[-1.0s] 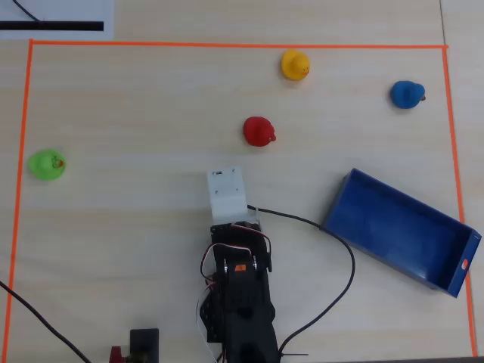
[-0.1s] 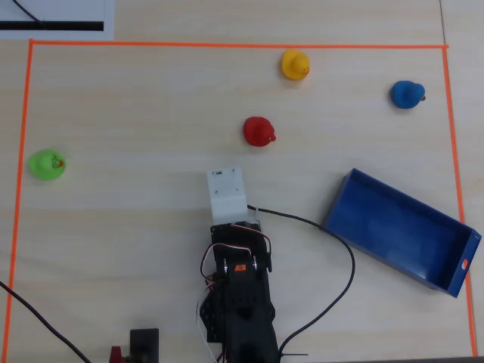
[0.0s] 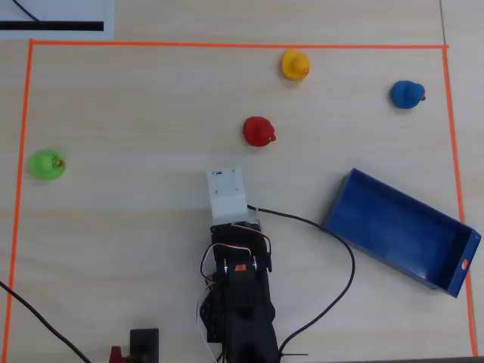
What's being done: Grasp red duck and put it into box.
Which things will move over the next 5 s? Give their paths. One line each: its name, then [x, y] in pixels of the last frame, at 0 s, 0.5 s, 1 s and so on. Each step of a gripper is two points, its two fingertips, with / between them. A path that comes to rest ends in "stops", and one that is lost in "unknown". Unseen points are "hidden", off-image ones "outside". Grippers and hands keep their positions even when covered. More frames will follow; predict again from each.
gripper: [234, 227]/[234, 227] [234, 227]/[234, 227] [234, 227]/[234, 227] [234, 227]/[234, 227] [234, 226]/[234, 226] [243, 173]/[239, 173] [268, 111]/[247, 104] [276, 120]/[246, 111] [276, 133]/[248, 127] [284, 134]/[259, 128] [289, 135]/[284, 133]

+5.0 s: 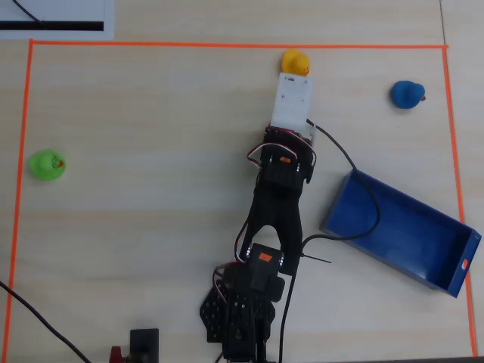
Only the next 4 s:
gripper: [289, 135]/[284, 133] [341, 130]/[336, 127] [419, 180]/[415, 175] [406, 218]/[402, 213] [399, 225]/[396, 220] [397, 231]/[387, 217] [347, 178]/[347, 178] [242, 208]/[242, 208] [235, 223]/[235, 223]

